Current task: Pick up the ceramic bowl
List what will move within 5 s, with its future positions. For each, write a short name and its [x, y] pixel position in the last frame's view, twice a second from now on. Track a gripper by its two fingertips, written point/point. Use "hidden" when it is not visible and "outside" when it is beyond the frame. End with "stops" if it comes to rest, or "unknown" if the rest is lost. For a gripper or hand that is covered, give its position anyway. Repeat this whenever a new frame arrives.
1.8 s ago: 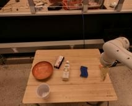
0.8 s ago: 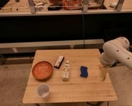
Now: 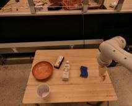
robot's right gripper: [99, 76]/[94, 61] [95, 75]/[89, 60] [89, 73]/[81, 59] [86, 72]/[76, 59] [82, 71]/[71, 60] [80, 71]/[68, 61] [77, 70]/[64, 62] [74, 68]/[61, 62] [72, 67]/[59, 63] [70, 66]/[57, 63] [69, 66]/[55, 64]

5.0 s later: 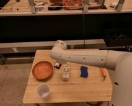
white plastic bottle: [66, 71] [66, 71] [66, 71] [66, 71] [66, 71] [66, 71] [66, 71] [69, 75] [75, 77] [77, 78] [77, 78]
robot's right gripper: [69, 66]/[55, 64] [68, 67]/[54, 66] [67, 68]/[54, 67] [66, 68]/[53, 68] [65, 69]/[52, 69] [63, 69]/[50, 71] [63, 69]/[50, 71] [63, 69]/[50, 71] [62, 70]/[49, 72] [61, 71]/[48, 72] [59, 71]/[49, 72]

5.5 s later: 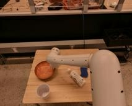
robot's right gripper: [57, 70]/[52, 71] [56, 68]/[55, 69] [56, 68]/[55, 68] [56, 68]/[55, 68] [56, 68]/[55, 68] [56, 68]/[55, 68] [55, 68]/[54, 68] [56, 68]/[54, 69] stops

